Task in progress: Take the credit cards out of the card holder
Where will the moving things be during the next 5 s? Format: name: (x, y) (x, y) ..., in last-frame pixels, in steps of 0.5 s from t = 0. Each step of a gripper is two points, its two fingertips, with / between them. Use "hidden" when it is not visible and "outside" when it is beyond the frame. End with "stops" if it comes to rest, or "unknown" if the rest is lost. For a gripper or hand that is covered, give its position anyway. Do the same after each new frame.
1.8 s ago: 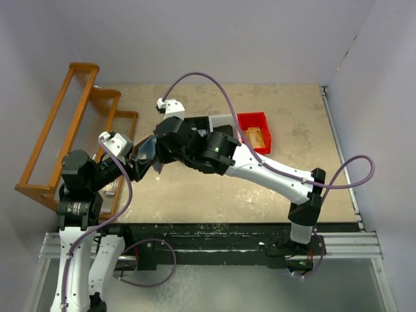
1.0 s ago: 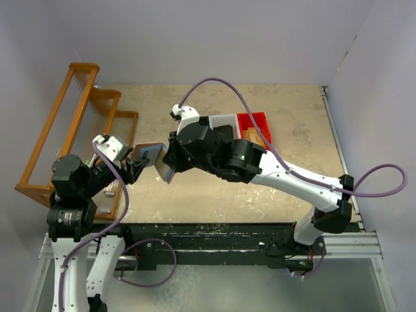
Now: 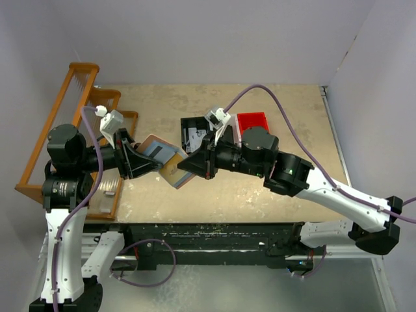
tan card holder with blue sleeves: (168, 161) (172, 160) (172, 162) (172, 164) (173, 165) (174, 163) (172, 156) (170, 148) (171, 145) stops
silver card with black stripe: (161, 153) (164, 153) (165, 156) (164, 159) (164, 160) (165, 160) (165, 154) (164, 146) (165, 142) stops
gold card: (174, 169) (180, 168) (180, 171) (178, 175) (180, 174) (181, 172) (180, 165) (178, 156) stops
robot's left gripper: (161, 159)/(163, 163) (162, 158)/(162, 160) (164, 159)/(163, 160) (163, 159)/(163, 162) (163, 158)/(163, 162) (163, 160)/(163, 160) (165, 154)/(165, 154) (164, 144)/(165, 144) stops
robot's right gripper: (178, 162)/(178, 162) (185, 162)/(185, 162) (185, 164)/(185, 164) (182, 169)/(182, 169) (183, 168)/(183, 168) (185, 166)/(185, 166) (191, 151)/(198, 143) (191, 142)/(195, 138) (171, 152)/(173, 151) (170, 149)/(170, 149) (168, 151)/(168, 151)

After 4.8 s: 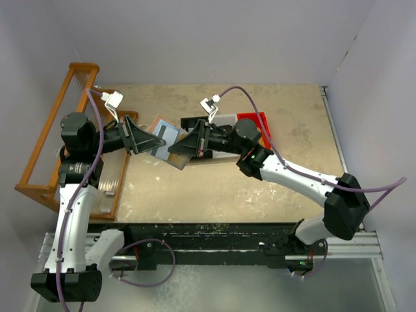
tan card holder with blue sleeves: (170, 142) (170, 147) (171, 149) (172, 150) (172, 151) (172, 150) (170, 148) (168, 145) (160, 137) (158, 137) (164, 141)
silver card with black stripe: (165, 141) (167, 146) (168, 148) (170, 150) (171, 152) (175, 153) (174, 153) (191, 153) (199, 137) (200, 133) (197, 139)
gold card: (179, 151) (179, 155) (181, 158) (183, 160) (184, 162) (183, 161) (182, 159) (178, 153) (169, 144) (167, 144) (174, 149)
robot's left gripper: (165, 142)/(165, 142) (166, 145)/(166, 145) (166, 148)/(166, 148) (166, 149)/(166, 149) (166, 149)/(166, 149) (166, 149)/(166, 149) (166, 148)/(166, 148) (164, 144)/(164, 144) (155, 133)/(156, 133) (152, 136)/(153, 136) (158, 142)/(158, 142)
robot's right gripper: (168, 149)/(168, 149) (170, 153)/(170, 153) (174, 157)/(174, 157) (174, 155)/(174, 155) (177, 157)/(177, 157) (179, 159)/(179, 159) (178, 157)/(177, 157) (194, 158)/(194, 158) (208, 141)/(208, 141) (200, 134)/(200, 134) (197, 139)/(197, 139)

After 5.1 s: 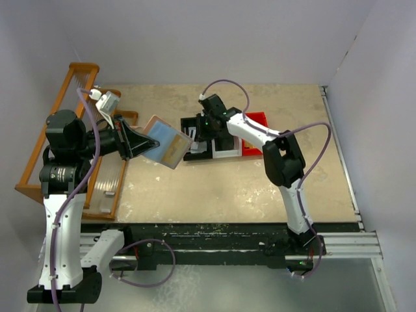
tan card holder with blue sleeves: (166, 142) (172, 146) (173, 149) (175, 154) (178, 151) (176, 149) (172, 156) (173, 158) (173, 164) (175, 161) (181, 145)
gold card: (176, 150) (181, 155) (182, 160) (183, 166) (185, 164) (181, 164) (178, 169) (177, 171) (176, 177) (177, 174) (175, 158)
robot's left gripper: (159, 142)/(159, 143) (162, 145)/(162, 145) (163, 148)/(163, 148) (164, 151)/(164, 154) (162, 154)/(163, 160) (162, 151)/(163, 154) (164, 153)/(165, 153) (165, 156)/(165, 156) (166, 162)/(166, 162) (165, 158)/(166, 165) (164, 157)/(165, 164)
robot's right gripper: (195, 139)/(199, 139) (192, 113)/(207, 110) (169, 148)/(171, 136) (167, 148)/(167, 148) (178, 139)/(178, 139) (175, 142)/(175, 142) (171, 148)/(172, 148) (169, 161)/(172, 153) (169, 165)/(170, 163) (172, 160)/(172, 160) (175, 140)/(175, 140)

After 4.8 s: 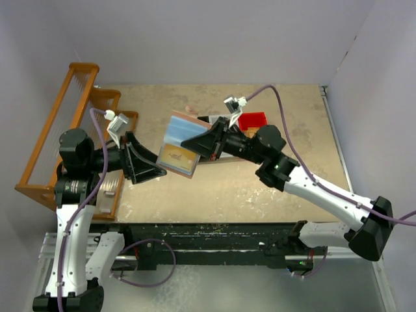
tan card holder with blue sleeves: (183, 144) (178, 147) (173, 143) (169, 148) (173, 141) (174, 140) (176, 140) (176, 142) (167, 145) (170, 151) (173, 154)
gold card: (179, 158) (170, 159) (165, 153) (163, 155) (165, 147) (165, 143) (165, 141) (164, 143) (157, 146) (162, 151) (164, 154)
robot's left gripper: (164, 161)/(166, 170) (165, 157)/(165, 158) (163, 151)/(164, 152) (163, 154)/(163, 154) (163, 155)/(166, 159) (165, 150)/(165, 154) (166, 152)/(165, 153) (165, 151)/(165, 151) (158, 154)/(159, 154) (161, 160)/(162, 160) (164, 163)/(165, 163)
robot's right gripper: (181, 143)/(181, 143) (172, 146)/(172, 146) (176, 143)/(180, 137) (172, 149)/(176, 145) (180, 145)/(180, 145) (179, 150)/(179, 150) (179, 146)/(179, 146) (177, 154)/(180, 153) (205, 140)/(213, 140) (159, 158)/(166, 155) (167, 160)/(173, 157)

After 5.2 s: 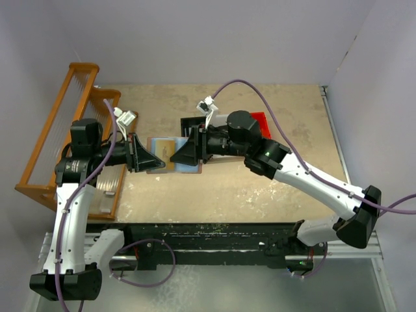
tan card holder with blue sleeves: (174, 155) (174, 155) (173, 155) (170, 155) (169, 155) (167, 159) (166, 162) (165, 163) (168, 163) (172, 163) (172, 162)
gold card: (165, 155) (165, 155) (162, 156) (159, 158) (159, 158) (158, 161) (161, 162) (165, 163) stops
robot's left gripper: (165, 163)/(165, 164) (165, 163)/(165, 163) (164, 166)/(164, 168) (164, 169)/(163, 170) (163, 170)/(163, 171) (162, 173)/(162, 174) (163, 173)/(162, 178) (163, 176)/(163, 178) stops
robot's right gripper: (170, 157)/(176, 154) (169, 156)/(172, 154) (169, 156)/(169, 156) (170, 158)/(170, 157) (167, 163)/(169, 160) (166, 162)/(166, 162) (173, 163)/(173, 163) (176, 164)/(178, 162) (179, 169)/(179, 166) stops

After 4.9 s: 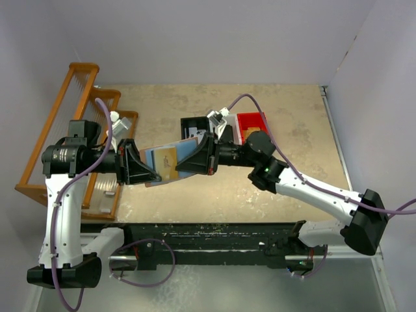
tan card holder with blue sleeves: (171, 162) (174, 163) (170, 162) (169, 160) (165, 168) (167, 171) (171, 172) (173, 171) stops
gold card: (166, 164) (168, 165) (168, 164) (166, 163) (162, 170) (163, 174) (168, 175) (170, 175) (171, 174) (173, 173) (175, 171)
robot's right gripper: (175, 168)/(175, 168) (184, 169)/(184, 169) (179, 168)/(179, 165) (175, 166)/(175, 165) (169, 171)/(169, 171) (176, 177)/(176, 177) (179, 176)/(179, 176) (177, 177)/(177, 174) (177, 175)/(177, 175) (183, 174)/(183, 174) (177, 173)/(177, 173)

